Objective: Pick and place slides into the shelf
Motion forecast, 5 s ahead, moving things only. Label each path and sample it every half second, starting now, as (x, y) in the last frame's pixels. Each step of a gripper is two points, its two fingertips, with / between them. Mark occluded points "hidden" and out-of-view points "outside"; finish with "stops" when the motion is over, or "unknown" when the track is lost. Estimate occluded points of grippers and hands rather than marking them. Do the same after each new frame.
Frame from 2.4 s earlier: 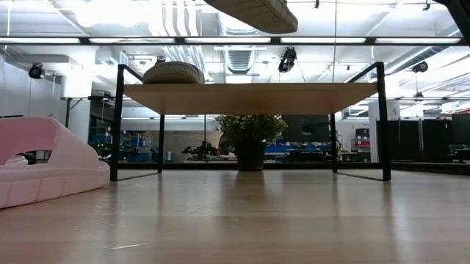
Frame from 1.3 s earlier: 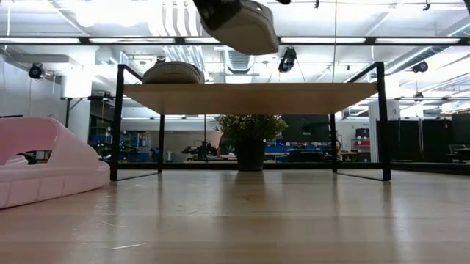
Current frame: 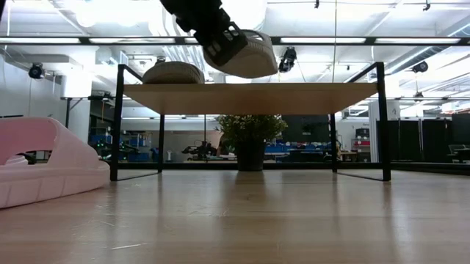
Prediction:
beige slide: (242, 54) (251, 58) (255, 59) (257, 57) (258, 55) (254, 54) (253, 53) (250, 52) stops
robot's left gripper: (221, 35)/(221, 35) (224, 41)/(224, 41) (227, 38)/(233, 45) (227, 37)/(234, 47) (231, 27)/(239, 35) (228, 25)/(237, 32) (227, 26)/(236, 32) (222, 25)/(231, 32) stops
robot's right gripper: outside outside outside outside outside outside outside outside/(274, 10) (272, 13)/(267, 33) (275, 28)/(270, 47) (274, 29)/(269, 48)

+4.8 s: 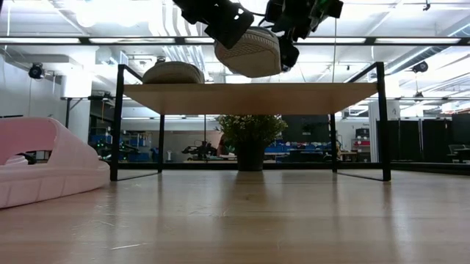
beige slide: (248, 52) (249, 53) (249, 54) (245, 50) (234, 47) (231, 58) (230, 68) (232, 69) (228, 72) (223, 74) (223, 74)
robot's left gripper: (223, 24)/(231, 31) (222, 24)/(231, 31) (222, 21)/(230, 28) outside outside outside stops
robot's right gripper: (275, 30)/(270, 50) (271, 29)/(268, 41) (269, 38)/(269, 39) (268, 29)/(268, 29) (259, 31)/(258, 31) (253, 48)/(253, 48) (253, 60)/(253, 60) (256, 60)/(255, 60) (247, 61)/(246, 62) (247, 61)/(242, 70) (243, 50)/(236, 63)

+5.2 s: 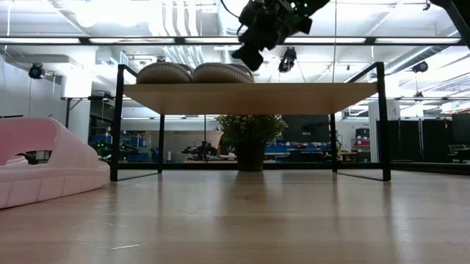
robot's left gripper: outside outside outside outside outside outside outside (72, 24)/(63, 17) outside outside outside
robot's right gripper: (242, 38)/(235, 52) outside outside outside outside outside outside outside (333, 2)/(333, 2) stops

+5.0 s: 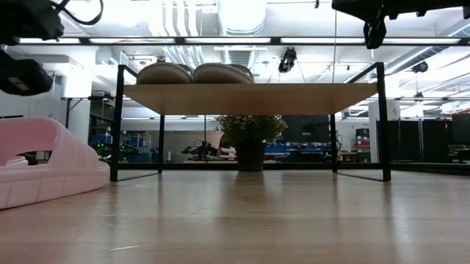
pink slide: (40, 163) (40, 163) (40, 163) (40, 163) (40, 163) (40, 163) (40, 163) (41, 162) (43, 162) (45, 161) (66, 98)
robot's left gripper: outside (40, 70)/(24, 61) (51, 83)/(41, 84) (17, 78)/(12, 80) (11, 56)/outside (28, 74)/outside (22, 119)/outside (32, 147)/(13, 166) (42, 142)/(32, 156) (38, 141)/(38, 141) (62, 82)/(62, 82)

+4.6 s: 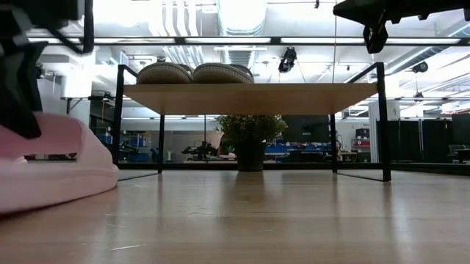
pink slide: (46, 161) (71, 82) (138, 34) (230, 11) (292, 4) (288, 17) (280, 35) (278, 51) (278, 65) (278, 70) (279, 73)
robot's left gripper: (40, 130)/(40, 131) (78, 62)/(78, 62) (157, 5)/(157, 5) outside outside outside (267, 23)/(267, 23) (265, 43)/(265, 43) (269, 50)/(269, 50) (268, 63)/(268, 63) (273, 64)/(274, 64)
robot's right gripper: (335, 11)/(335, 11) (339, 10)/(339, 10) outside (347, 1)/(347, 1) outside outside outside outside stops

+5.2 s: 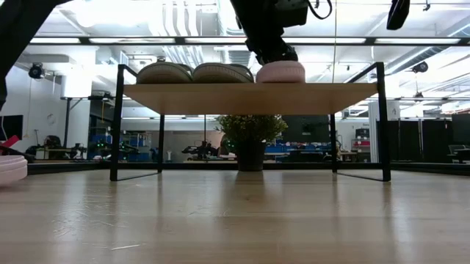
robot's left gripper: (273, 64)/(274, 66) (275, 68)/(276, 70) (278, 67)/(283, 75) (276, 49)/(285, 61) outside outside outside outside outside outside outside

